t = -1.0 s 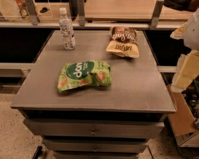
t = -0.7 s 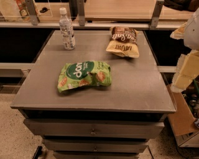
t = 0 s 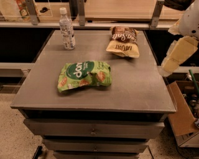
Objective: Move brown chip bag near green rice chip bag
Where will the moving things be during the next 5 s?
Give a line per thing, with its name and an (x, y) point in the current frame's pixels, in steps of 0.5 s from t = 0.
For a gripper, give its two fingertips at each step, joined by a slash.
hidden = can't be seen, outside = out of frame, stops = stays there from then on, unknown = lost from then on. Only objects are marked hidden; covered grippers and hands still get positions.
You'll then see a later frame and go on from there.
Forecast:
robot gripper: (163, 74)/(169, 55) (150, 61)/(158, 50) (137, 48)/(147, 46) (135, 49)/(145, 46) (133, 49)/(143, 47) (131, 49)/(141, 48) (130, 50)/(140, 49) (130, 53)/(138, 52) (125, 55)/(133, 54) (120, 53)/(128, 53) (114, 52)/(123, 52)

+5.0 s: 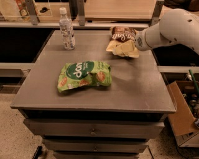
brown chip bag: (123, 42) (122, 42) (120, 42) (121, 41) (123, 40) (124, 41) (126, 42) (125, 48) (123, 52) (121, 52) (116, 52)
robot gripper: (114, 52)/(123, 52) (113, 49)/(120, 50) (118, 47)/(121, 48) (122, 44)/(124, 46) (127, 42)/(128, 44) (128, 41)/(130, 43) (131, 41)/(132, 43) (130, 46)/(132, 47) (129, 48)/(130, 50) (125, 47)/(126, 48) (120, 46)/(122, 47)

